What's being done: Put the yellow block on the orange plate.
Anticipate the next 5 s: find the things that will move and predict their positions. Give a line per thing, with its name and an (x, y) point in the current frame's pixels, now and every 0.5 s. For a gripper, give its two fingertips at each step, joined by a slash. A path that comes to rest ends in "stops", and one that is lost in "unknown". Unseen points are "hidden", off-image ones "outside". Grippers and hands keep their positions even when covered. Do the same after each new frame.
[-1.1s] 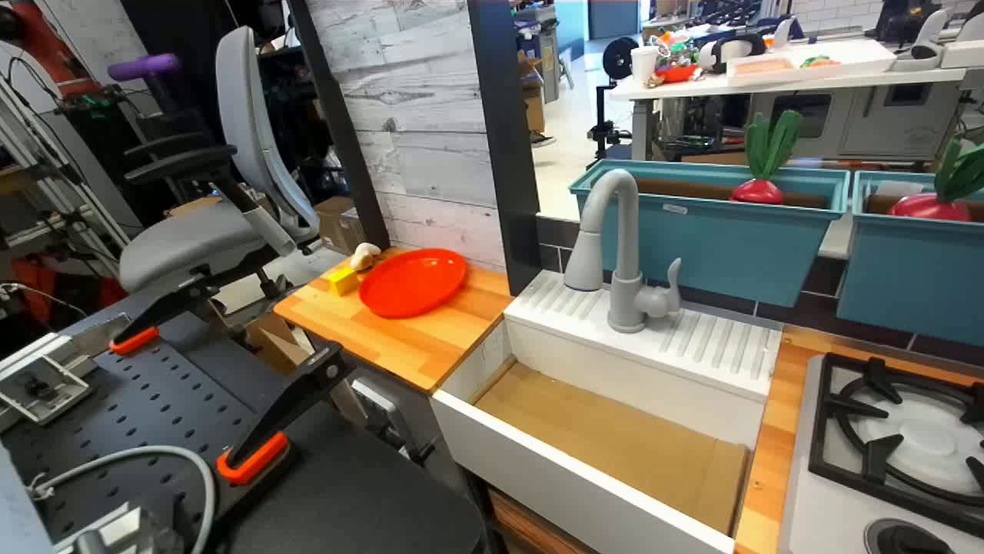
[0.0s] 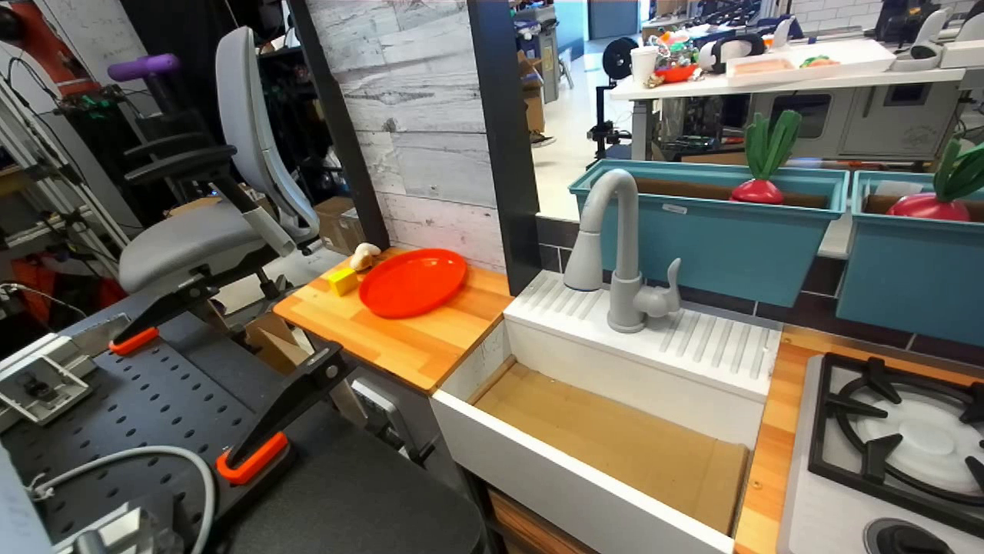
yellow block: (341, 280) (341, 280) (341, 280) (341, 280) (341, 280) (341, 280) (339, 276) (344, 265) (371, 253) (393, 247) (399, 265)
gripper: outside (230, 21)/(195, 26) (292, 141)/(257, 133) (314, 235)/(282, 217) (336, 275)/(307, 254) (343, 290)/(323, 276) (349, 283)/(339, 277) (343, 268)/(332, 263) (374, 248)/(364, 242) (399, 254)/(390, 247) (404, 279)/(396, 271)

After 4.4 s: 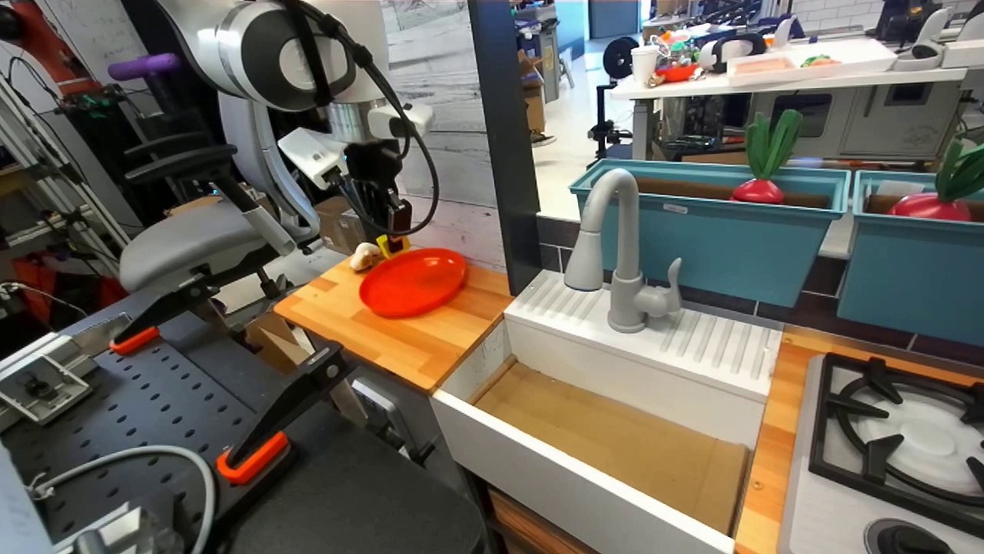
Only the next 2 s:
yellow block: (392, 243) (398, 261) (403, 277) stops
gripper: (396, 251)/(388, 244) (404, 275)/(395, 267) (408, 285)/(399, 276) (416, 277)/(395, 256) (393, 232)/(362, 213)

